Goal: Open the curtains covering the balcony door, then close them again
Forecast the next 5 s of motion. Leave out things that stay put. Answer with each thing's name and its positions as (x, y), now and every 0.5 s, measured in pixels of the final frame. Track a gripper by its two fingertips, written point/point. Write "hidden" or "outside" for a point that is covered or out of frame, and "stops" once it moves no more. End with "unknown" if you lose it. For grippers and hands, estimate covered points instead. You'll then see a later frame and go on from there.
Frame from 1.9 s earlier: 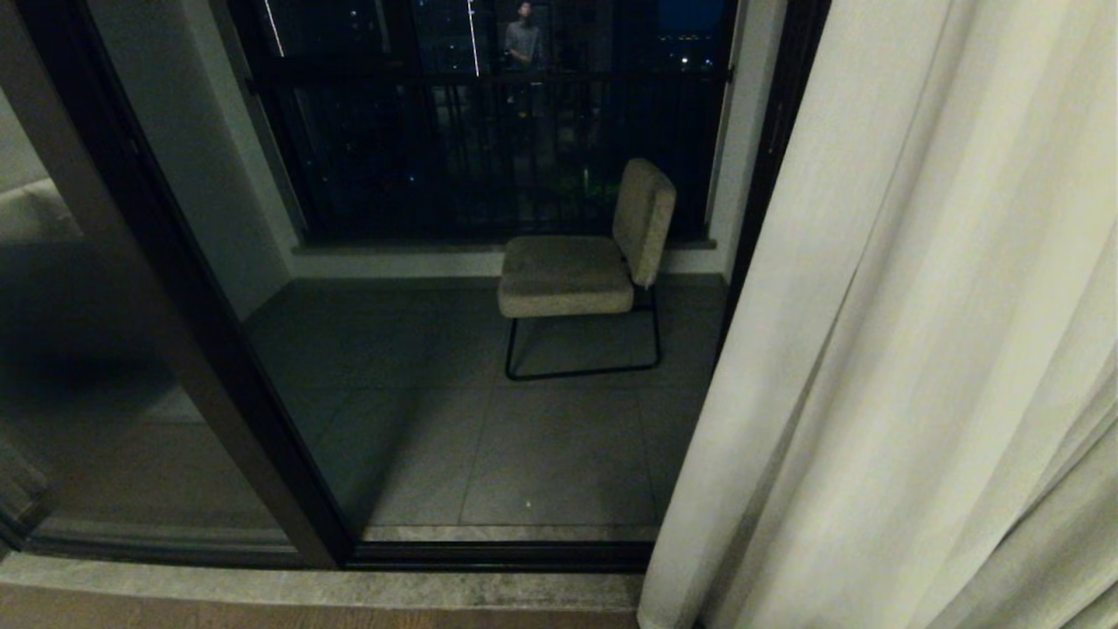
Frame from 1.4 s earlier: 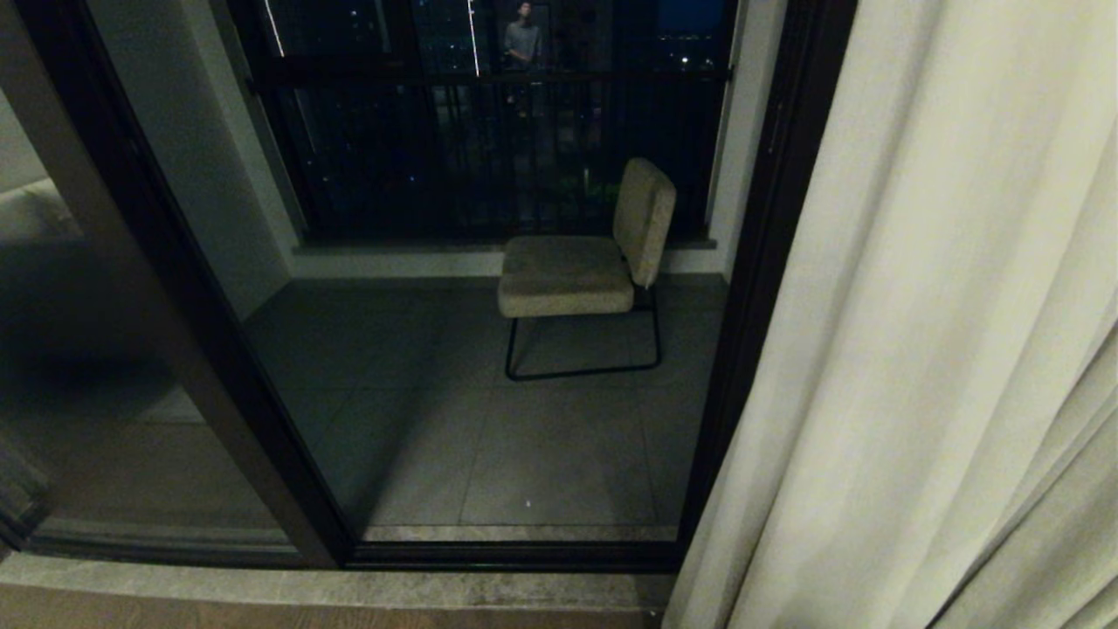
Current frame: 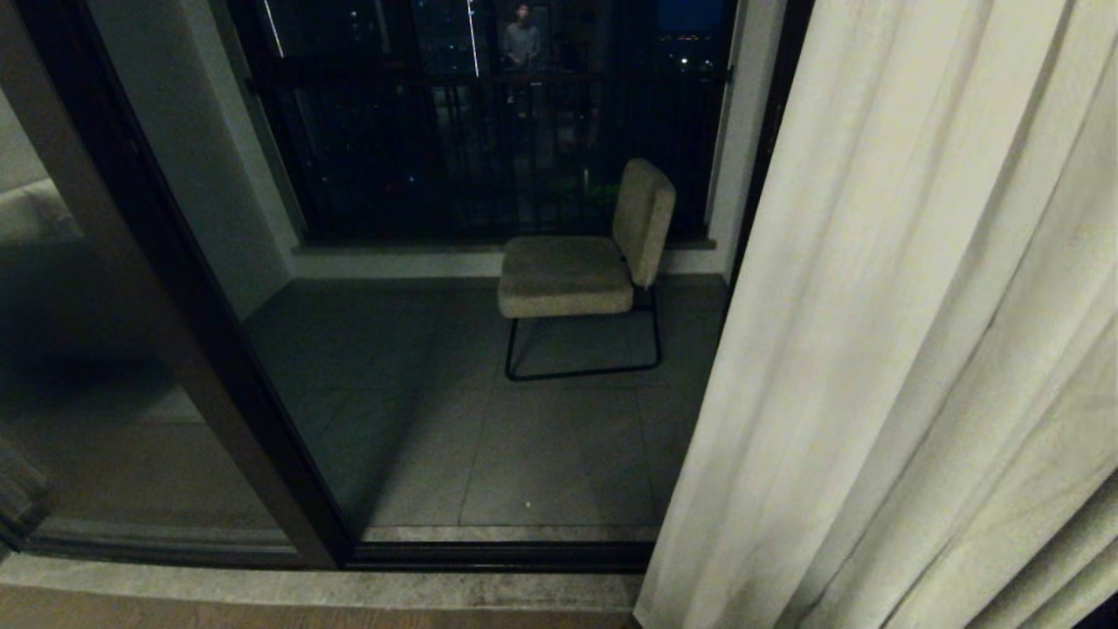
white sheer curtain: (894, 320) (867, 310) (870, 309) (877, 309) (877, 311) (877, 313) (876, 317) (889, 319) (910, 322) (929, 327) (948, 331)
right gripper: outside outside outside outside outside (779, 9)/(795, 2) (795, 20)/(806, 9) (849, 22)/(856, 9) (909, 17)/(916, 5) (961, 17)/(968, 5) (1012, 17)/(1019, 5)

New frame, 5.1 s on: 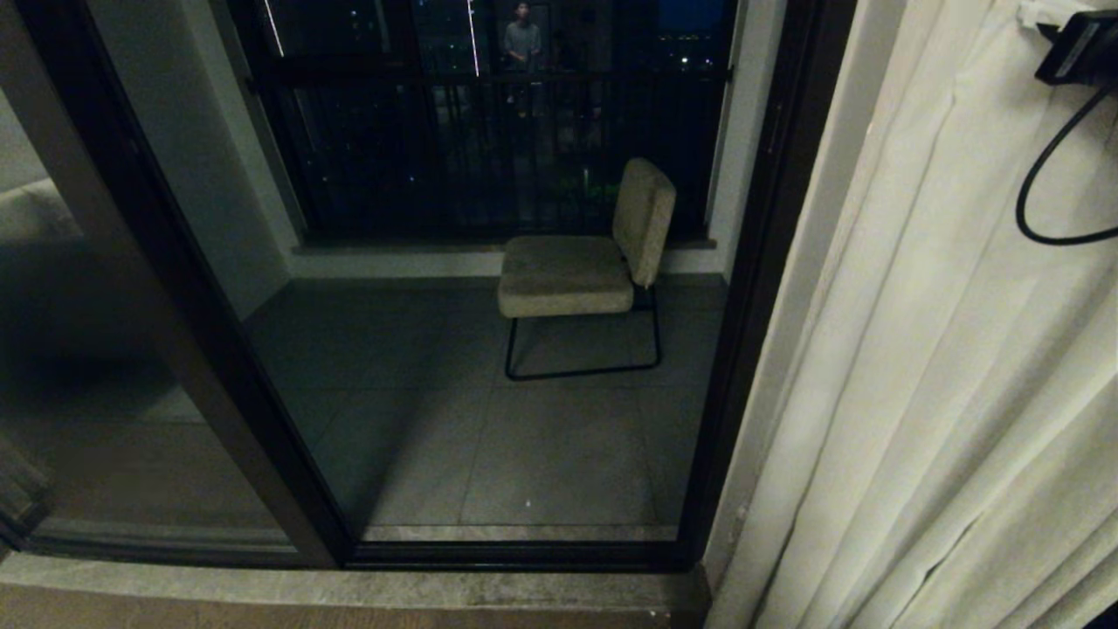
white sheer curtain: (950, 332) (960, 342) (969, 352) (980, 363) (992, 367) (982, 354) (955, 325) (927, 309) (914, 299) stops

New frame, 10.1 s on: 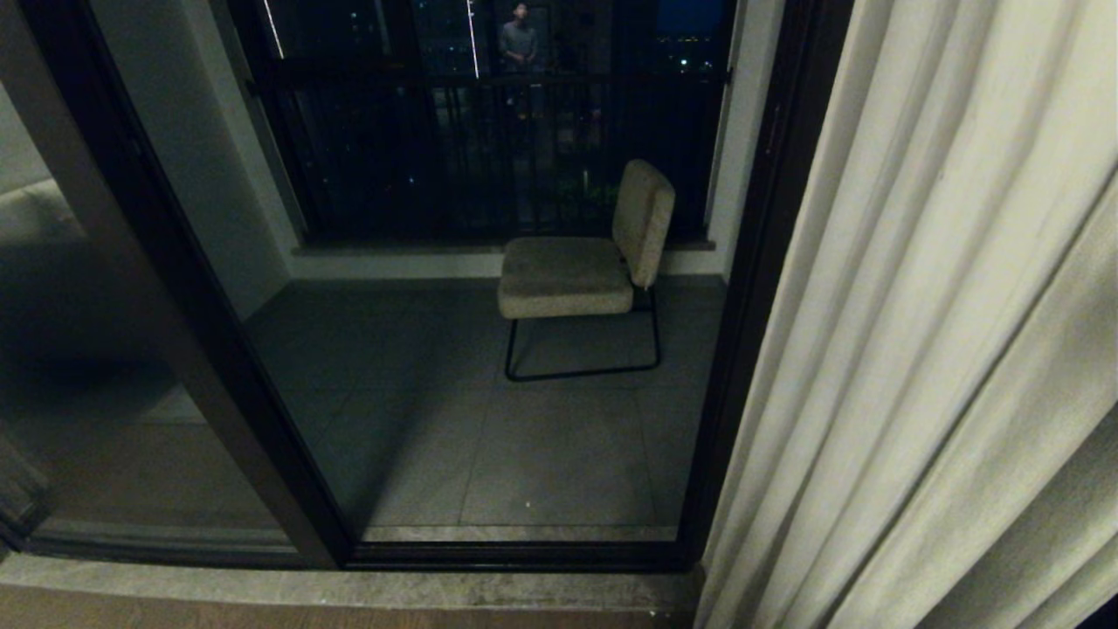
right gripper: outside (1098, 110)/(1105, 96) (1039, 37)/(1048, 21) (995, 9)/(1005, 0) (928, 17)/(937, 3) (939, 46)/(946, 32) (952, 49)/(959, 35) (976, 56)/(984, 39) (1000, 50)/(1006, 28) (1022, 30)/(1029, 13) (1041, 9)/(1050, 0)

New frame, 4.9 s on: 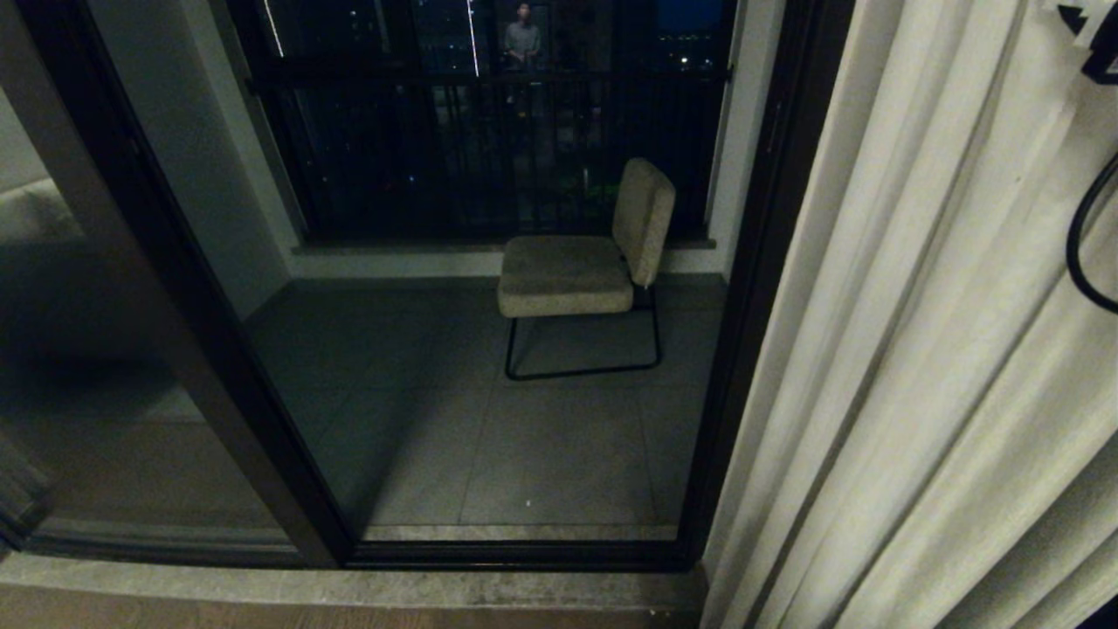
white sheer curtain: (910, 301) (907, 297) (907, 297) (907, 297) (906, 297) (904, 297) (900, 297) (896, 297) (912, 304) (944, 327) (954, 347)

